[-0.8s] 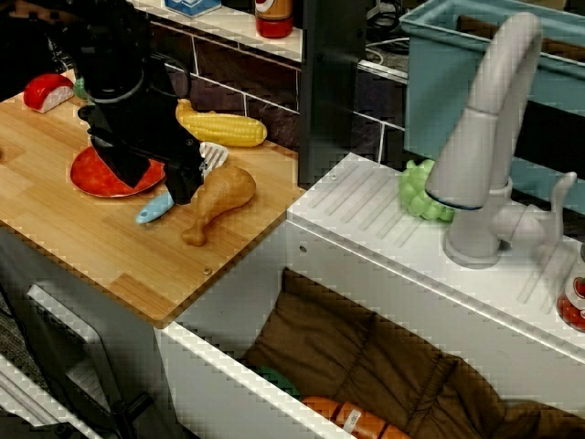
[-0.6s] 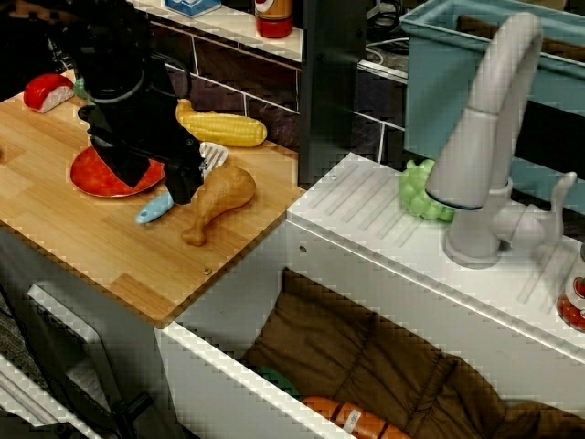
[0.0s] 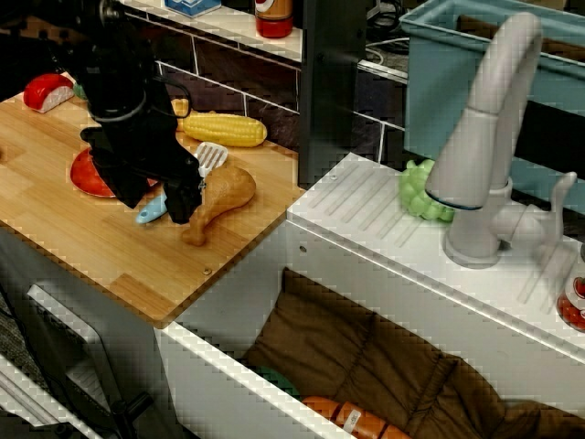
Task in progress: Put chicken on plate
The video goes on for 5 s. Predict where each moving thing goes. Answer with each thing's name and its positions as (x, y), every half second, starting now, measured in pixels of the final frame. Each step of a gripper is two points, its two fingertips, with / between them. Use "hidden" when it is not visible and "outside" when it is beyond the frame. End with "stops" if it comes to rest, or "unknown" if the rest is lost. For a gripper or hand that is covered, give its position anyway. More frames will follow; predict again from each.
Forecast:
toy chicken drumstick: (221, 198) (221, 198) (221, 198) (221, 198) (221, 198) (221, 198) (221, 198) (219, 199) (215, 204) (187, 160) (167, 142)
black robot gripper: (131, 206)/(181, 221) (141, 220)/(189, 234) (151, 244)/(199, 262) (155, 242)/(203, 258) (158, 239)/(207, 254) (161, 236)/(209, 251) (164, 233)/(211, 248) (170, 230)/(207, 245) (174, 233)/(200, 247) (146, 191)/(175, 201) (126, 176)/(155, 182)

